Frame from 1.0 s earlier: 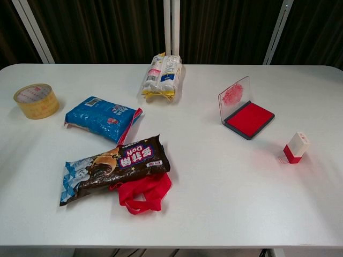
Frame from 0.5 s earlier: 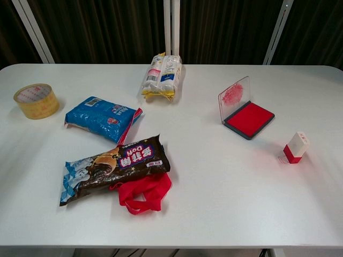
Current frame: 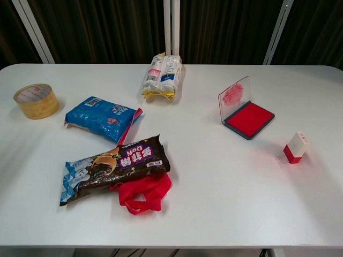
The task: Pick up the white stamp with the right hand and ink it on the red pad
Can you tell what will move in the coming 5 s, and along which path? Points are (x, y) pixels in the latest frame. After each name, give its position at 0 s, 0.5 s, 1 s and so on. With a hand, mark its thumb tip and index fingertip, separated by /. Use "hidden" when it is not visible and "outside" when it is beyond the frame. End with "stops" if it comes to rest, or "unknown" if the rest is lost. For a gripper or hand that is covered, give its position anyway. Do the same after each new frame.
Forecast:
white stamp with red base: (296, 148) (296, 148) (296, 148) (298, 149) (300, 150) (303, 150) stops
five-fingered robot hand: outside (342, 142)/(311, 102) (322, 176)/(296, 141) (326, 179)/(303, 147) (330, 182)/(306, 150) (335, 181)/(312, 153) (341, 156)/(324, 127) (335, 140)/(315, 114) (321, 148)/(299, 128) (315, 153)/(299, 136) (310, 154)/(300, 141)

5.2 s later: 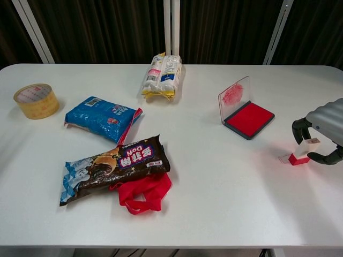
white stamp with red base: (304, 152) (303, 150) (288, 120) (267, 112) (250, 111) (255, 111) (282, 116) (297, 142) (296, 148) (292, 150) (293, 149)
five-fingered robot hand: (308, 155)/(301, 143) (307, 154)/(301, 144) (290, 123)/(285, 113) (268, 114)/(263, 105) (250, 113)/(244, 105) (255, 113)/(249, 105) (283, 120)/(277, 111) (298, 145)/(293, 135) (297, 151)/(291, 141) (294, 153)/(287, 143) (296, 154)/(277, 139)

